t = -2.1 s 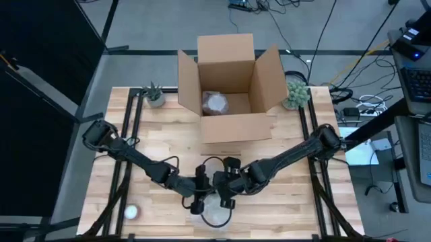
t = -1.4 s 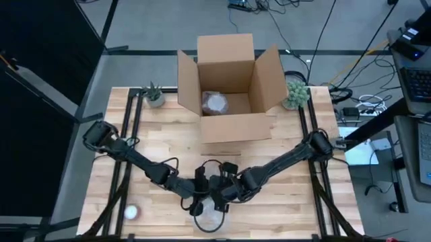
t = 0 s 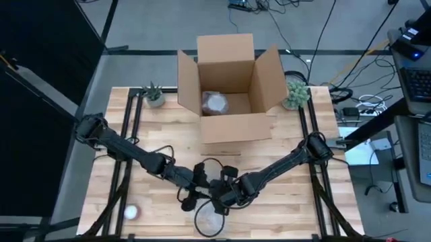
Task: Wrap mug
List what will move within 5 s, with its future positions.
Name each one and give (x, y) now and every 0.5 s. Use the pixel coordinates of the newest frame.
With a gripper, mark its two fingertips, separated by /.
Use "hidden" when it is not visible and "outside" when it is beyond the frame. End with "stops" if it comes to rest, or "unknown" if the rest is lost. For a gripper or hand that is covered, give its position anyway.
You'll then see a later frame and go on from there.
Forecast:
clear bubble wrap sheet: (211, 197) (212, 197) (212, 197) (213, 196) (214, 198) (214, 197) (212, 195) (214, 198) (216, 200) (218, 205) (220, 207)
left gripper: (214, 188)/(211, 198) (215, 187)/(213, 197) (216, 187)/(214, 197) (218, 187)/(216, 197) (218, 187)/(216, 197) (216, 186)/(214, 196) (211, 180)/(208, 191) (214, 178)/(212, 190) (218, 175)/(215, 189) (217, 187)/(215, 195) (218, 188)/(215, 195)
right gripper: (209, 185)/(207, 190) (209, 184)/(207, 190) (210, 183)/(208, 189) (211, 182)/(209, 188) (223, 166)/(216, 177) (217, 169)/(210, 181) (217, 170)/(208, 183) (216, 171)/(208, 184) (215, 172)/(208, 185) (213, 173)/(207, 186) (208, 176)/(205, 190)

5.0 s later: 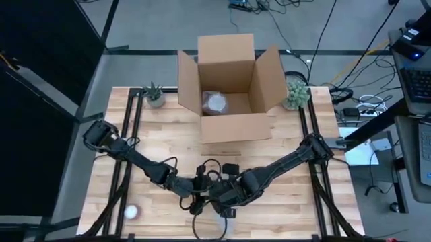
clear bubble wrap sheet: (220, 207) (221, 209) (223, 208) (224, 208) (227, 207) (229, 206) (229, 205) (228, 205) stops
left gripper: (218, 188)/(215, 195) (218, 188)/(216, 195) (216, 186)/(214, 195) (208, 184)/(206, 194) (208, 192)/(205, 202) (209, 200)/(205, 210) (212, 200)/(208, 211) (216, 196)/(214, 207) (221, 192)/(220, 203) stops
right gripper: (208, 176)/(205, 190) (210, 183)/(208, 194) (210, 184)/(209, 194) (212, 185)/(210, 194) (215, 186)/(213, 195) (218, 188)/(217, 196) (223, 194)/(221, 201) (228, 201)/(227, 209) (234, 209)/(232, 217) (233, 206)/(231, 214) (227, 196)/(225, 204)

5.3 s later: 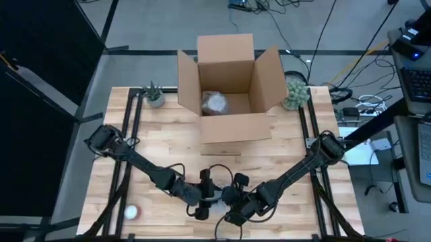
left gripper: (223, 190)/(223, 201) (224, 190)/(224, 201) (226, 190)/(225, 201) (228, 190)/(227, 200) (228, 190)/(227, 200) (221, 190)/(220, 202) (211, 174)/(212, 185) (220, 177)/(221, 189) (222, 187)/(222, 198) (222, 189)/(221, 200) (221, 190)/(221, 200)
right gripper: (224, 190)/(222, 198) (225, 189)/(222, 197) (226, 189)/(224, 197) (230, 187)/(227, 196) (222, 186)/(220, 195) (216, 188)/(215, 194) (216, 188)/(215, 194) (217, 188)/(215, 195) (217, 188)/(215, 195) (225, 195)/(222, 204) (233, 204)/(231, 214)

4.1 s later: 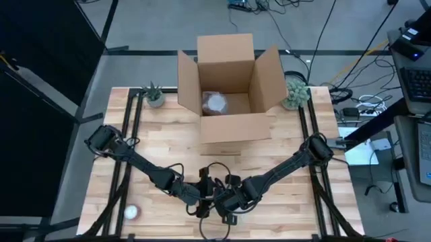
clear bubble wrap sheet: (226, 204) (226, 207) (226, 211) (227, 211) (228, 211) (229, 211) (229, 211) (230, 210) (232, 209) (234, 208) (235, 207)
right gripper: (218, 188)/(215, 196) (226, 197)/(224, 206) (235, 206)/(232, 216) (238, 205)/(234, 216) (239, 200)/(235, 211) (237, 198)/(234, 207) (234, 193)/(232, 202) (233, 191)/(230, 199) (238, 195)/(234, 207) (238, 197)/(234, 210) (232, 193)/(228, 205)

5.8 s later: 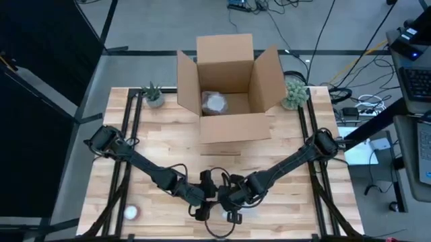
right gripper: (222, 186)/(219, 198) (220, 188)/(218, 199) (233, 191)/(230, 203) (248, 202)/(244, 212) (233, 193)/(229, 204) (227, 183)/(223, 196) (228, 174)/(221, 188) (232, 169)/(226, 185) (238, 166)/(231, 183) (238, 166)/(232, 184) (230, 173)/(226, 189)

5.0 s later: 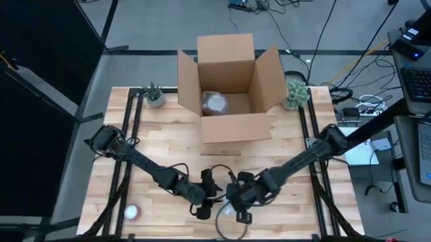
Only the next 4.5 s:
clear bubble wrap sheet: (238, 202) (236, 202) (236, 202) (236, 202) (236, 202) (236, 202) (238, 200) (232, 175) (233, 104) (232, 74)
white mug: (233, 204) hidden hidden (233, 202) (233, 202) hidden hidden (233, 179) (232, 108) (229, 72)
left gripper: (224, 190)/(224, 201) (223, 190)/(223, 201) (223, 190)/(223, 201) (223, 189)/(223, 200) (223, 189)/(223, 200) (219, 193)/(218, 204) (205, 196)/(204, 207) (193, 191)/(191, 203) (195, 182)/(193, 194) (195, 175)/(193, 186)
right gripper: (230, 173)/(226, 189) (223, 176)/(220, 192) (226, 180)/(223, 196) (234, 185)/(231, 202) (232, 188)/(229, 203) (228, 188)/(226, 202) (232, 188)/(230, 203) (240, 174)/(240, 191) (239, 106)/(234, 121) (234, 69)/(227, 81)

